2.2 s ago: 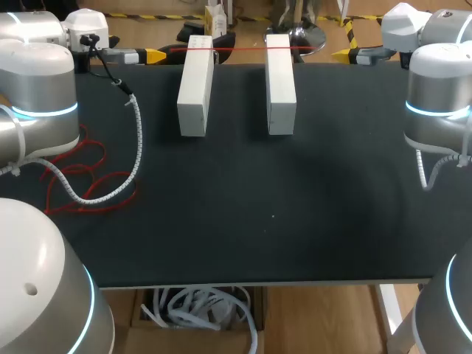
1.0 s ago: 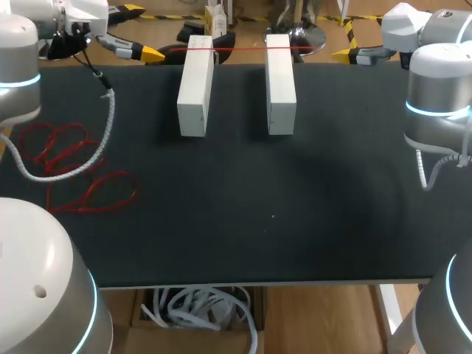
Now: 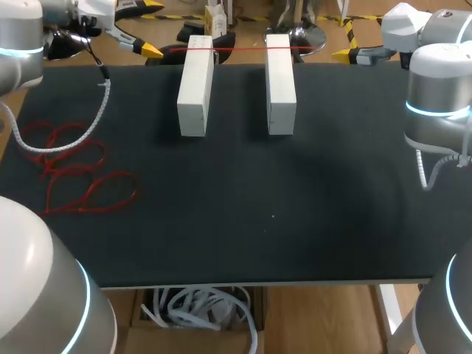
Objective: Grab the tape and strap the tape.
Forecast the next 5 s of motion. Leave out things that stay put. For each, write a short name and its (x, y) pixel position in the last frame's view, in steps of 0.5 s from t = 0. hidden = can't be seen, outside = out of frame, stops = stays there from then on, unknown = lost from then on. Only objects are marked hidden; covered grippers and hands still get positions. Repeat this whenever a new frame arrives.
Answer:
red zip tie strap: (242, 49) (242, 49) (242, 49) (242, 49) (242, 49) (243, 50) (245, 50) (248, 51) (251, 51) (252, 53) (253, 54)
robot's left gripper: (163, 29) (165, 39) (169, 47) (171, 50) (173, 53) (173, 54) (176, 52) (180, 41) (180, 26) (182, 21) (182, 22)

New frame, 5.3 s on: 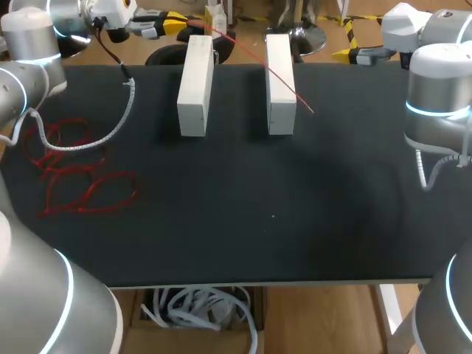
red zip tie strap: (254, 55) (262, 25) (265, 26) (260, 35) (265, 28) (269, 10) (271, 1) stops
robot's left gripper: (182, 22) (184, 6) outside (178, 1) outside outside outside stops
robot's right gripper: (357, 39) (357, 39) (357, 39) (357, 39) (357, 39) (357, 39) (357, 39) (357, 39) (363, 39) (367, 54) (357, 75)

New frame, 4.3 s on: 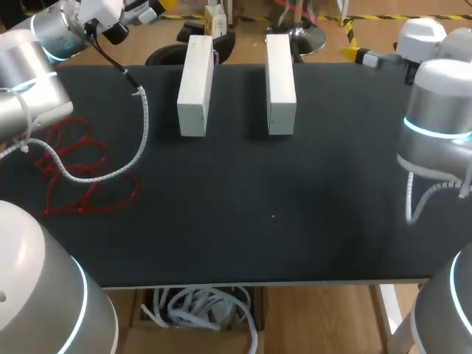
robot's right gripper: (370, 49) (364, 64) (354, 86) (344, 98) (337, 94) (340, 90) (335, 71) (339, 56) (336, 40) (335, 32) (340, 29)

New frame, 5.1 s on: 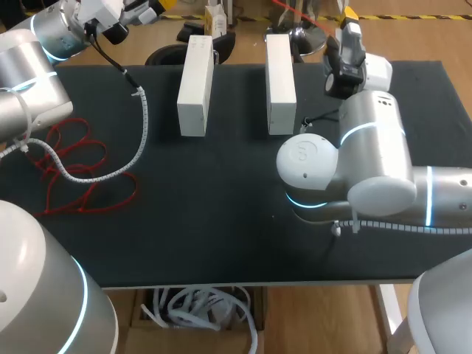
red zip tie strap: (271, 1) (271, 1) (273, 1) (274, 0) (274, 0) (276, 0) (278, 0) (283, 0) (289, 0) stops
robot's right gripper: (340, 28) (335, 25) (332, 26) (331, 25) stops

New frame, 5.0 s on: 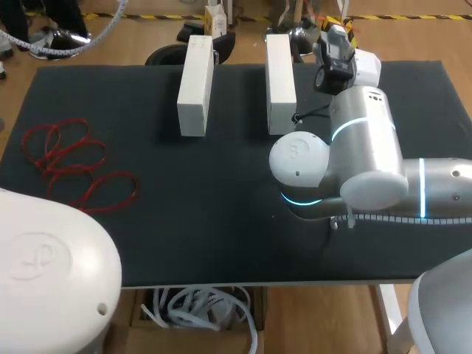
red zip tie strap: (291, 0) (291, 0) (284, 0) (268, 14) (265, 31) (263, 32) (262, 32) (262, 30) (261, 25) (257, 21) (247, 18)
robot's right gripper: (328, 24) (328, 24) (333, 27) (348, 21) (338, 13) (333, 13) (322, 7) (320, 5) outside outside outside

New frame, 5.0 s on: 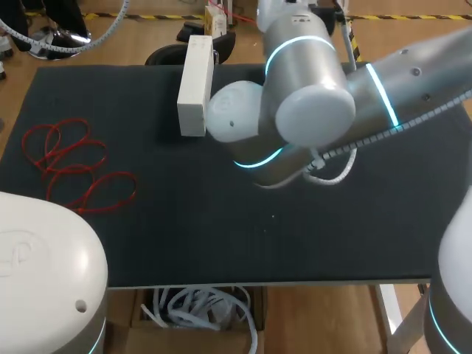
red zip tie strap: (247, 18) (232, 15) hidden hidden hidden hidden hidden hidden hidden hidden hidden

